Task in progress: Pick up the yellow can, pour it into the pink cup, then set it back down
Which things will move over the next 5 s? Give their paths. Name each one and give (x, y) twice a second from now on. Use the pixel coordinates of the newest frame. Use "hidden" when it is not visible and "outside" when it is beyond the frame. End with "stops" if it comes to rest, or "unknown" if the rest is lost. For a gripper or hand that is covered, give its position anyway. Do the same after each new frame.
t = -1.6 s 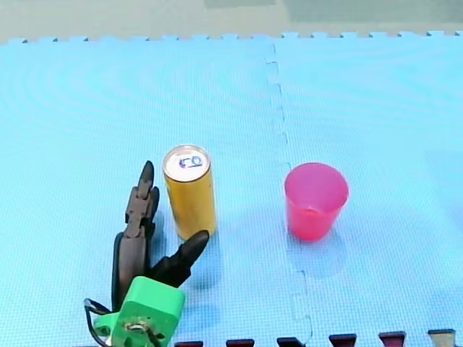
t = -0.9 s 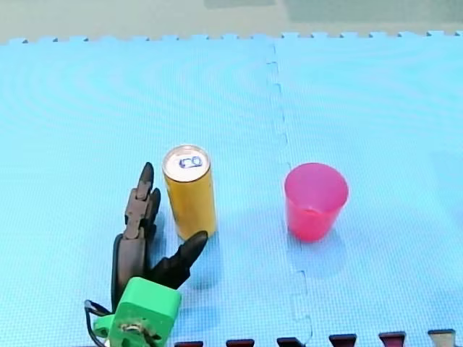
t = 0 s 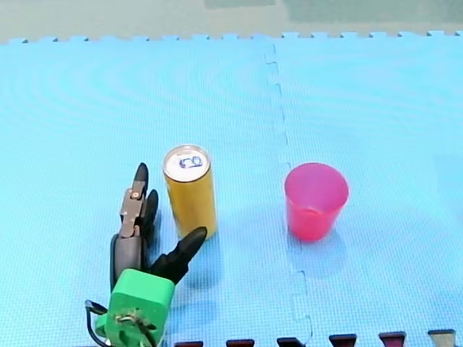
robot's left hand: (178, 205) (182, 202) (178, 199) (176, 199) (178, 192) (176, 179) (180, 177) (190, 187) (189, 186) (189, 184) (196, 184)

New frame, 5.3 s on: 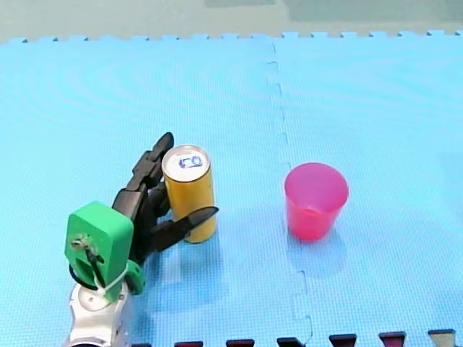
yellow can: (190, 193) (190, 193) (190, 193) (190, 193) (190, 193) (191, 193) (195, 193) (198, 188) (196, 187) (193, 188) (183, 179)
robot's left hand: (199, 183) (197, 182) (199, 186) (201, 190) (206, 191) (206, 191) (212, 183) (215, 177) (215, 183) (211, 186) (200, 175)

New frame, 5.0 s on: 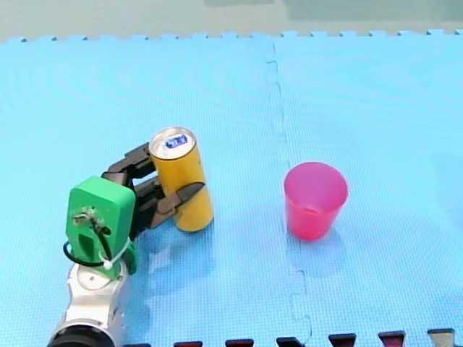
yellow can: (182, 179) (187, 148) (199, 142) (205, 130) (209, 114) (222, 100) (238, 102) (255, 102) (262, 102) (258, 107) (256, 110)
robot's left hand: (199, 172) (207, 141) (217, 138) (219, 128) (220, 115) (236, 99) (251, 105) (268, 109) (273, 111) (268, 114) (265, 118)

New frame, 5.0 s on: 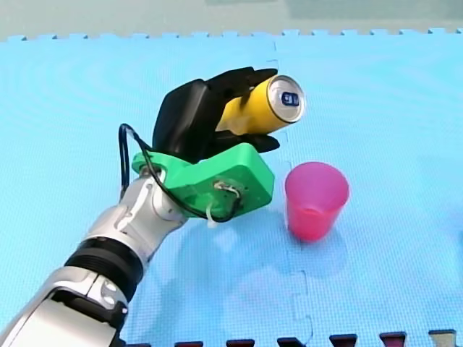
yellow can: (256, 111) (255, 115) (256, 117) (256, 119) (256, 122) (254, 126) (254, 128) (253, 127) (245, 123) (237, 120) (228, 127)
robot's left hand: (265, 118) (265, 121) (265, 123) (263, 121) (260, 122) (254, 125) (252, 134) (252, 130) (250, 123) (242, 120) (233, 130)

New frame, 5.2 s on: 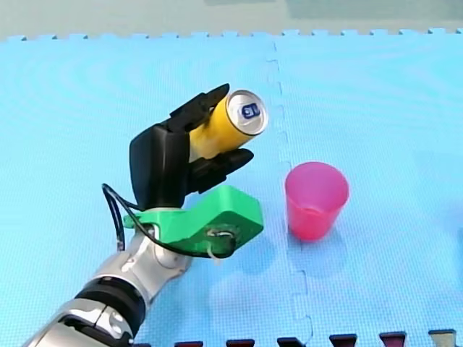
yellow can: (224, 130) (220, 138) (220, 141) (209, 154) (184, 175) (174, 178) (176, 181) (183, 183) (189, 184) (195, 187) (200, 190)
robot's left hand: (231, 132) (229, 141) (235, 138) (228, 150) (196, 169) (188, 173) (191, 175) (200, 176) (204, 176) (210, 183) (216, 186)

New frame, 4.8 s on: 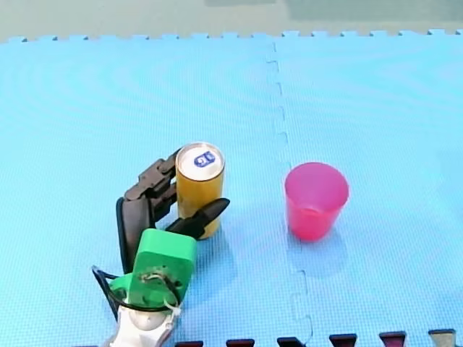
robot's left hand: (214, 185) (218, 186) (215, 185) (204, 176) (196, 184) (198, 182) (198, 177) (190, 174) (175, 181) (175, 189) (177, 199)

